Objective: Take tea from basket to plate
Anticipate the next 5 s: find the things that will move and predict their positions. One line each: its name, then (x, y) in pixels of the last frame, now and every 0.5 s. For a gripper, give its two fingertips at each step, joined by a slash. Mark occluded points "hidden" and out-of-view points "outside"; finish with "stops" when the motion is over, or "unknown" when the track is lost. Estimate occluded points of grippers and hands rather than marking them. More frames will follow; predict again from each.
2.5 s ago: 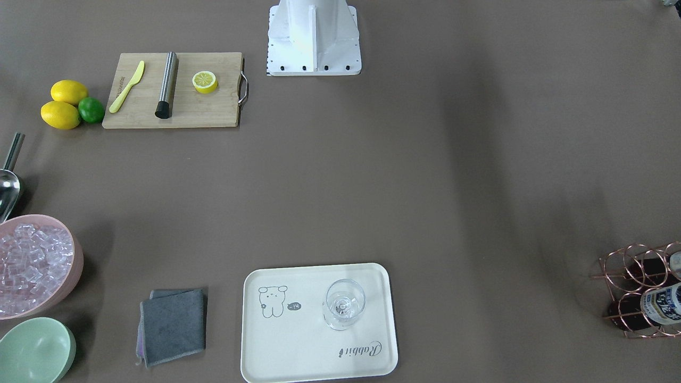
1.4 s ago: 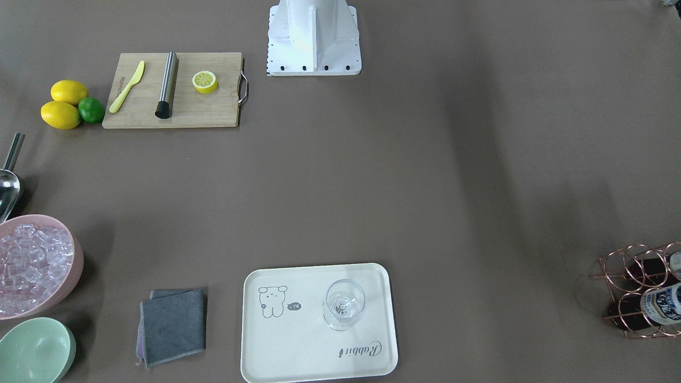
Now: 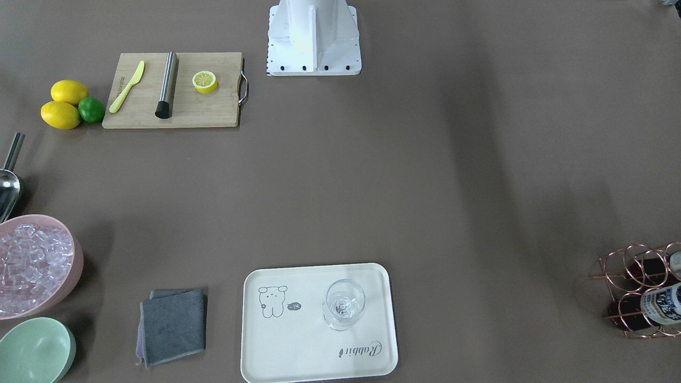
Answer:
copper wire basket: (653, 290) (653, 290) (653, 290) (653, 290) (653, 290) (653, 290) (653, 290) (653, 290) (653, 290) (637, 282) (579, 253)
tea bottle: (651, 309) (651, 309) (651, 309) (651, 309) (651, 309) (651, 309) (651, 309) (651, 309) (651, 309) (632, 301) (562, 271)
tea bottle: (662, 269) (662, 269) (662, 269) (662, 269) (662, 269) (662, 269) (662, 269) (662, 269) (662, 269) (646, 261) (587, 231)
robot's right gripper: outside outside outside outside outside outside (26, 154)/outside (92, 167)/(52, 207) (173, 141)/(149, 182) (209, 114)/(193, 154) (218, 107)/(202, 150)

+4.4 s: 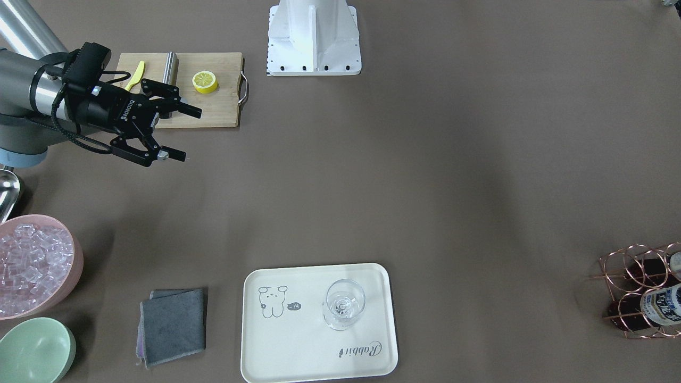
copper wire basket: (653, 290) (595, 261) (536, 231) (479, 203) (424, 177) (369, 151) (350, 145) (341, 144) (331, 142) stops
tea bottle: (651, 309) (581, 279) (512, 250) (446, 222) (391, 196) (336, 170) (317, 163) (308, 162) (298, 160) stops
tea bottle: (662, 269) (603, 239) (545, 209) (486, 180) (426, 155) (365, 130) (347, 124) (338, 122) (329, 121) stops
tea bottle: hidden hidden hidden (530, 228) (472, 193) (414, 157) (395, 152) (386, 152) (376, 153) stops
robot's left gripper: outside outside (596, 186)/(603, 195) (440, 121)/(443, 130) (371, 103)/(374, 111) (351, 98)/(353, 106) (344, 89)/(346, 97) (336, 84)/(338, 92) stops
robot's right gripper: (203, 118)/(187, 157) (219, 107)/(203, 150) (222, 104)/(206, 148) (227, 100)/(211, 144) (230, 98)/(215, 142) (231, 97)/(216, 142) (231, 97)/(217, 142) (229, 99)/(214, 143) (229, 102)/(213, 146) (247, 95)/(238, 138) (267, 98)/(264, 139)

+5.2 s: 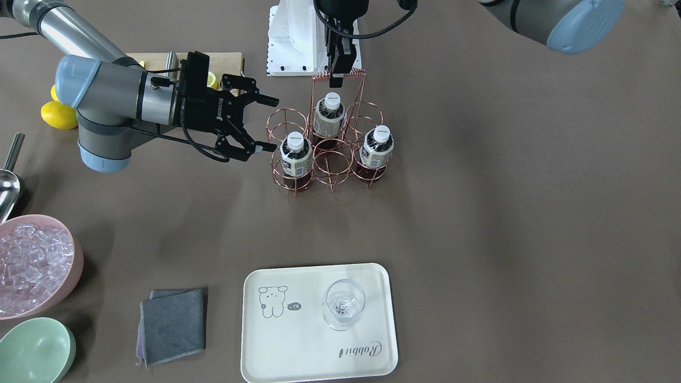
copper wire basket: (329, 141) (329, 141) (330, 141) (330, 141) (330, 141) (330, 141) (331, 143) (332, 146) (333, 148) (399, 179) (479, 215)
tea bottle: (296, 160) (296, 160) (297, 160) (297, 159) (296, 157) (296, 155) (284, 166) (263, 188) (241, 210) (242, 244) (248, 280)
tea bottle: (328, 120) (329, 120) (329, 120) (330, 120) (329, 120) (329, 119) (330, 121) (332, 124) (334, 127) (402, 157) (486, 192)
tea bottle: (375, 153) (375, 153) (375, 152) (376, 152) (376, 152) (376, 151) (378, 153) (382, 156) (386, 160) (454, 196) (538, 239)
robot's left gripper: (333, 82)/(335, 90) (335, 83)/(337, 91) (336, 84)/(338, 92) (337, 85)/(339, 93) (337, 85)/(338, 93) (336, 85)/(338, 92) (336, 84)/(338, 92) (338, 83)/(340, 91) (370, 84)/(373, 92) (435, 89)/(438, 98) (559, 149)/(561, 160)
robot's right gripper: (277, 105)/(275, 146) (298, 121)/(295, 162) (306, 125)/(304, 160) (309, 133)/(308, 152) (307, 135)/(306, 149) (308, 128)/(306, 143) (297, 114)/(294, 131) (278, 106)/(272, 126) (232, 191)/(219, 212) (220, 281)/(201, 299) (251, 317)/(233, 333)

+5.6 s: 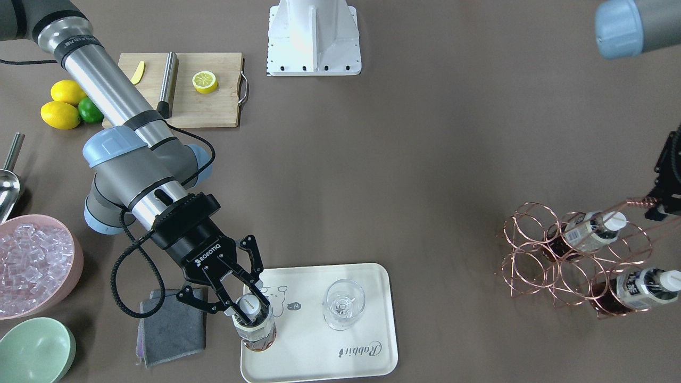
copper wire basket: (575, 259) (615, 278) (634, 284) (641, 283) stops
tea bottle: (255, 323) (269, 309) (274, 305) stops
tea bottle: (584, 234) (632, 257) (652, 264) (656, 261) stops
tea bottle: (636, 290) (665, 316) hidden hidden hidden hidden hidden hidden hidden hidden hidden
robot's left gripper: (680, 243)/outside outside outside outside outside outside outside outside outside outside/(671, 143) outside/(667, 141)
robot's right gripper: (270, 307)/(254, 322) (279, 297)/(264, 312) (280, 297)/(264, 312) (287, 277)/(244, 317) (246, 259)/(199, 307) (164, 238)/(112, 280) (65, 189)/(14, 217) outside outside outside outside

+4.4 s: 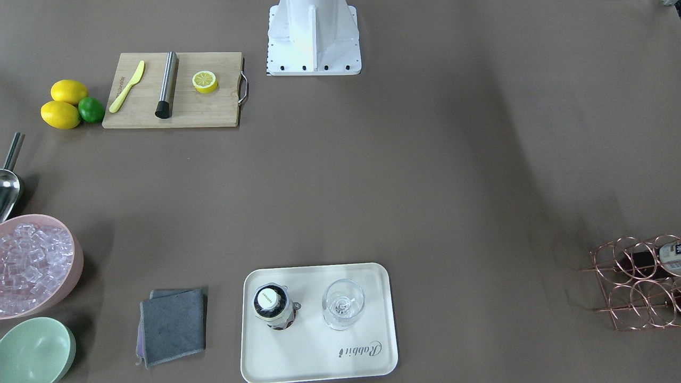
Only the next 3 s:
robot's left gripper: outside/(673, 144) outside/(668, 142) outside/(666, 132) outside/(665, 121) outside/(662, 112) stops

